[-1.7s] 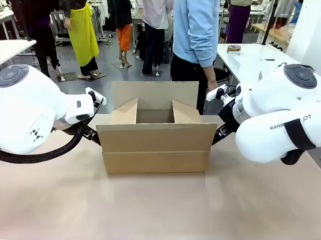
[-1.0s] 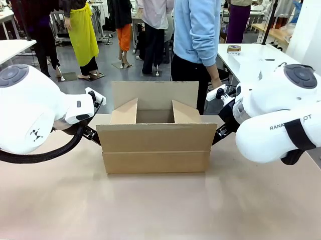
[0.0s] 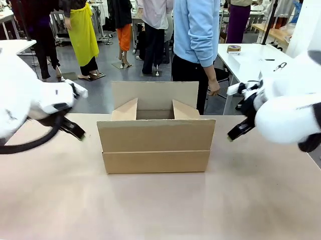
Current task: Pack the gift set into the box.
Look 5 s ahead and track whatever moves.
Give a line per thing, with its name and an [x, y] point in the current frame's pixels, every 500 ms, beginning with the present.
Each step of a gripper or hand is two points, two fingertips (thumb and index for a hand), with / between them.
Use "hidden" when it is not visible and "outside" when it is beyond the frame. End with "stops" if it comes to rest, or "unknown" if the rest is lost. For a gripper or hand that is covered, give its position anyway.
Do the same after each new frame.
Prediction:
small white box: [264, 79] [264, 79] [264, 79] [264, 79] [259, 74] hidden hidden hidden hidden hidden hidden
hand on the left: [219, 92]/[214, 95] [231, 81]/[226, 85] [243, 70]/[238, 74] [256, 75]/[265, 76] [259, 72]/[271, 73] [254, 61]/[264, 62] outside outside outside outside outside
robot's left gripper: [83, 140]/[66, 129] [29, 103]/[17, 108] outside outside outside [80, 88]/[66, 97] [97, 93]/[79, 97] [136, 83]/[107, 80] [153, 103]/[126, 98] [148, 89]/[119, 84] [155, 111]/[130, 107]
robot's right gripper: [247, 130]/[229, 139] [281, 116]/[271, 108] outside outside outside [238, 76]/[236, 69] [225, 77]/[223, 75] [202, 87]/[201, 97] [200, 91]/[199, 102] stops

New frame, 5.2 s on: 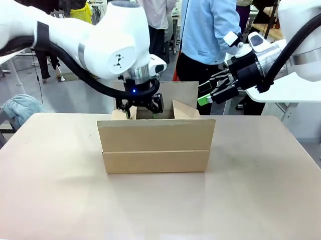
robot's left gripper: [155, 121]/[130, 118] [155, 128]/[130, 128] [150, 129]/[127, 126] [140, 126]/[117, 121] [122, 116]/[97, 110] [106, 113]/[80, 109] [93, 114]/[69, 117] [91, 123]/[74, 130] [91, 120]/[72, 126] stops
robot's right gripper: [199, 91]/[199, 102] [199, 91]/[199, 102] [199, 91]/[199, 102] [199, 91]/[199, 102] [199, 91]/[199, 102] [199, 91]/[199, 102] [199, 91]/[199, 102] [199, 91]/[199, 102] [191, 93]/[188, 102] [190, 94]/[187, 102] [189, 95]/[184, 102]

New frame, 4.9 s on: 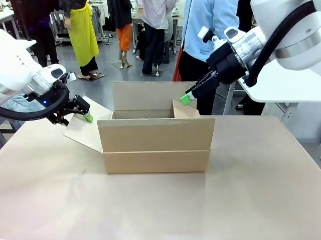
white plastic basket: hidden hidden [243, 63] [240, 62] hidden hidden hidden hidden [234, 74] [232, 71] [226, 73]
hand on the left: outside outside [255, 65]/[258, 70] [249, 58]/[254, 64] outside outside outside outside [211, 76]/[208, 79] outside outside
robot's right gripper: [190, 94]/[187, 102] [186, 88]/[179, 94] [183, 97]/[164, 102] [179, 102]/[155, 110] [175, 104]/[150, 112] [177, 119]/[152, 124] [180, 123]/[157, 127] [185, 128]/[163, 133] [201, 117]/[178, 123] [224, 107]/[200, 113] [238, 115]/[214, 114]

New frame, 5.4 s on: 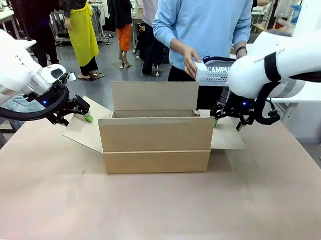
white plastic basket: [221, 74] [209, 70] [178, 70] [152, 82] [154, 118] [156, 129] stops
grey CAMPUS pencil case: [221, 69] [212, 65] [182, 64] [158, 76] [158, 118] [159, 130] stops
small white box: [200, 71] [188, 67] [147, 67] [116, 79] hidden hidden hidden hidden hidden hidden hidden
hand on the left: [200, 62]/[196, 72] [189, 57]/[182, 68] [145, 55]/[138, 63] [111, 67]/[104, 74] [120, 109]/[114, 116] [122, 102]/[116, 114] outside outside outside outside [137, 76]/[131, 80]
hand on the right: [237, 62]/[241, 71] [233, 58]/[236, 67] [213, 57]/[218, 65] [196, 69]/[202, 76] [192, 109]/[197, 116] [197, 110]/[199, 119] outside outside outside outside [211, 95]/[220, 97]
robot's left gripper: [90, 121]/[71, 127] [90, 121]/[71, 127] [90, 121]/[71, 127] [90, 121]/[71, 127] [90, 121]/[71, 127] [90, 121]/[71, 127] [90, 121]/[71, 127] [58, 79]/[51, 98] [7, 79]/[21, 106] [4, 73]/[18, 100] [4, 74]/[19, 101]
robot's right gripper: [238, 130]/[215, 124] [239, 126]/[216, 122] [239, 126]/[216, 122] [239, 126]/[216, 122] [239, 126]/[216, 122] [239, 126]/[216, 122] [239, 126]/[216, 122] [253, 108]/[235, 95] [288, 114]/[290, 88] [282, 106]/[281, 81] [284, 107]/[283, 82]

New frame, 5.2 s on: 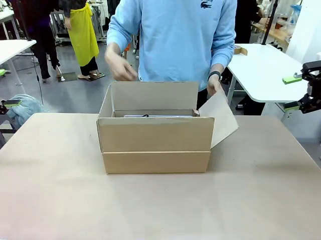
brown cardboard box: [159, 130] [157, 130] [156, 131] [156, 132] [156, 141] [155, 146] [157, 151] stops
hand on the left: [137, 76]/[131, 80] [110, 115]/[87, 120] [126, 131]/[118, 145] [115, 130]/[99, 151] [120, 132]/[111, 150] [123, 133]/[113, 153] [136, 119]/[117, 131] [140, 116]/[120, 126] stops
hand on the right: [211, 95]/[220, 97] [205, 92]/[218, 100] [196, 103]/[187, 113] [192, 118]/[204, 122] [182, 111]/[192, 117] [178, 119]/[187, 118] [182, 139]/[195, 143] [179, 131]/[194, 140] [174, 116]/[190, 127] stops
robot's left gripper: [4, 75]/[19, 102] [4, 75]/[19, 102] [4, 75]/[19, 102] [4, 75]/[19, 102] [4, 75]/[19, 102] [4, 75]/[19, 102] [4, 75]/[19, 102] [4, 75]/[19, 102] [47, 81]/[62, 100] [97, 126]/[107, 117] [103, 119]/[110, 112]
robot's right gripper: [284, 107]/[283, 82] [284, 107]/[283, 82] [284, 107]/[283, 82] [284, 107]/[283, 82] [284, 107]/[283, 82] [284, 107]/[283, 82] [284, 107]/[283, 82] [284, 107]/[283, 82] [248, 92]/[248, 77] [214, 96]/[214, 104] [195, 94]/[198, 109]

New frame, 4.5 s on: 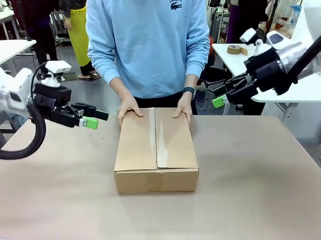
brown tape roll: [234, 49] [234, 49] [234, 49] [234, 49] [234, 49] [234, 49] [234, 49] [234, 49] [234, 49] [225, 53] [200, 63]
hand on the left: [142, 116]/[121, 127] [142, 116]/[121, 127] [142, 116]/[121, 127] [142, 116]/[121, 126] [142, 116]/[120, 126] [141, 114]/[120, 124] [146, 112]/[131, 121] [158, 112]/[151, 119] [186, 96]/[181, 102] [201, 80]/[197, 83] [187, 79]/[183, 83]
hand on the right: [175, 116]/[190, 127] [175, 116]/[190, 127] [175, 116]/[190, 127] [175, 116]/[190, 126] [175, 116]/[190, 126] [176, 114]/[190, 124] [181, 112]/[190, 120] [200, 98]/[205, 103] [220, 66]/[227, 68] [217, 50]/[226, 51] [198, 55]/[204, 61]
robot's left gripper: [97, 126]/[107, 117] [103, 119]/[110, 112] [132, 144]/[134, 124] [138, 158]/[142, 137] [139, 152]/[142, 134] [132, 152]/[136, 134] stops
robot's right gripper: [214, 96]/[214, 104] [195, 94]/[198, 109] [159, 111]/[163, 132] [166, 119]/[170, 136] [174, 130]/[179, 146] stops

